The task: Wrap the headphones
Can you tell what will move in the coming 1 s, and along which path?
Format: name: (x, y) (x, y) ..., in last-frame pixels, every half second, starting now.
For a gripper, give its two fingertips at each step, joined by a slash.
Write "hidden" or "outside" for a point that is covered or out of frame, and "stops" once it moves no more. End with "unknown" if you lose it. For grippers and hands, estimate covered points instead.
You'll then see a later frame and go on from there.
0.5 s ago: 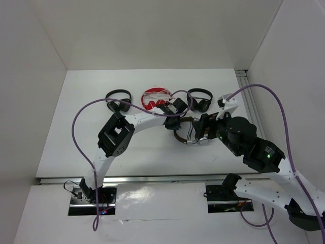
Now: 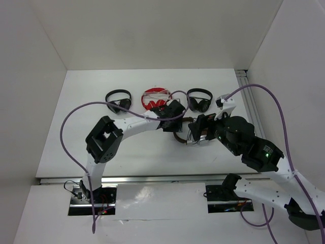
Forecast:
robot's left gripper: (172, 131)/(180, 131) (138, 136)/(156, 137) (85, 153)/(100, 151)
robot's right gripper: (189, 124)/(207, 119) (194, 130)/(212, 125) (215, 140)/(232, 137)

